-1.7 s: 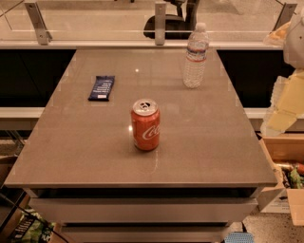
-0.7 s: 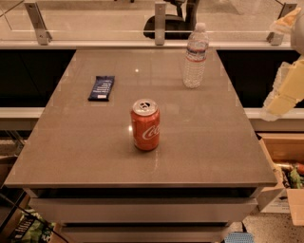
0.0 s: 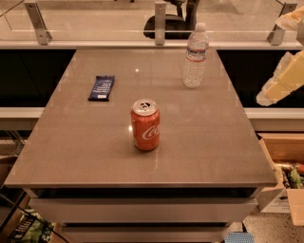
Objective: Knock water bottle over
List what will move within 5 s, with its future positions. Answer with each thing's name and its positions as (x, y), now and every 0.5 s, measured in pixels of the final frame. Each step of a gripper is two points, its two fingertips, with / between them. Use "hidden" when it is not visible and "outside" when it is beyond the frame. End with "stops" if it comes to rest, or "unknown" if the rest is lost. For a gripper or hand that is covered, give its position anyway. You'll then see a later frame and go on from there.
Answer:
robot gripper with yellow fingers: (259, 101)/(277, 23) (255, 96)/(279, 23) (251, 92)/(282, 23) (247, 89)/(280, 22) (243, 84)/(278, 22) (234, 80)/(269, 25) (226, 77)/(259, 29) (218, 74)/(251, 32) (211, 72)/(243, 32) (205, 72)/(235, 34) (199, 71)/(228, 36)

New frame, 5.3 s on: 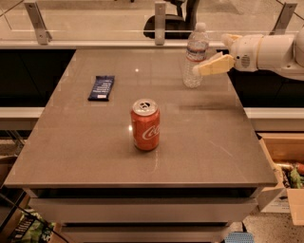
clear plastic water bottle: (196, 58) (196, 58) (196, 58) (196, 58) (195, 57) (193, 57) (193, 57) (194, 56) (195, 56) (197, 52) (199, 48)
robot gripper with yellow fingers: (194, 71)/(223, 37) (190, 69)/(218, 37) (188, 66)/(210, 40) (186, 61)/(201, 44) (185, 58)/(192, 48) (185, 57)/(190, 49) (184, 57)/(190, 49) (185, 57)/(191, 48) (186, 56)/(191, 48) (187, 53)/(192, 45) (188, 50)/(192, 42)

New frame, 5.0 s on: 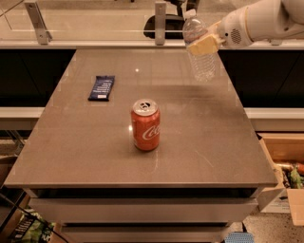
clear plastic water bottle: (199, 48) (202, 46) (203, 47) (203, 53) (202, 58) (197, 65) (193, 70) (191, 74) (190, 76) (188, 79) (184, 82)
robot gripper with yellow fingers: (188, 50)/(192, 42) (190, 49)/(193, 41) (190, 50)/(192, 43) (190, 56)/(192, 48) (189, 62)/(191, 54) (185, 69)/(187, 60) (182, 74)/(184, 65) (181, 78)/(183, 69) (180, 81)/(182, 72) (179, 85)/(181, 76) (176, 90)/(178, 80)

